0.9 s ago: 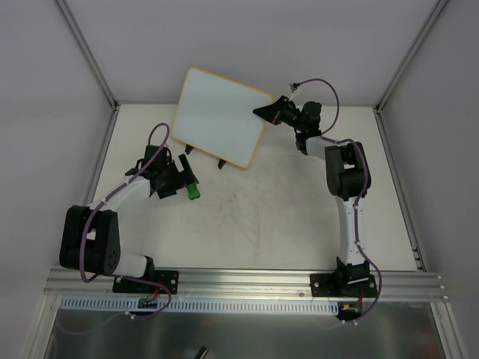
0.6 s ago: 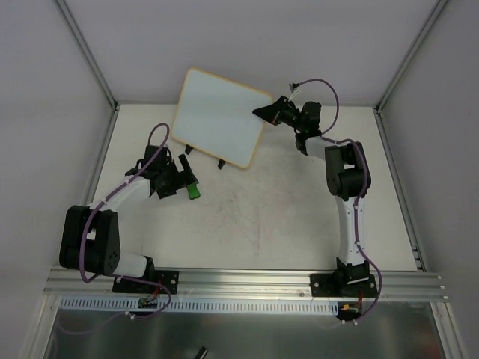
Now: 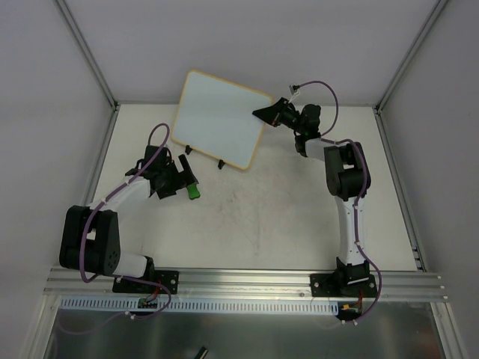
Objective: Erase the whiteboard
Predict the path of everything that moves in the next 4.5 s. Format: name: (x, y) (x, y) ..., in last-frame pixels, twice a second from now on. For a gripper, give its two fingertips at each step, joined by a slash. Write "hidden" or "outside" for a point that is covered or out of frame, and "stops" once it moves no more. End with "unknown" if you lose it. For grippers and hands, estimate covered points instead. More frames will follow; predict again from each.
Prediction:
robot's right gripper: (254, 112)/(254, 112) (254, 115)/(255, 115) (253, 115)/(257, 116) (253, 116)/(258, 117) (268, 125)/(273, 129) (290, 135)/(296, 140) (290, 152)/(303, 155) (293, 182)/(310, 187) (287, 190)/(305, 194) (287, 189)/(305, 193)

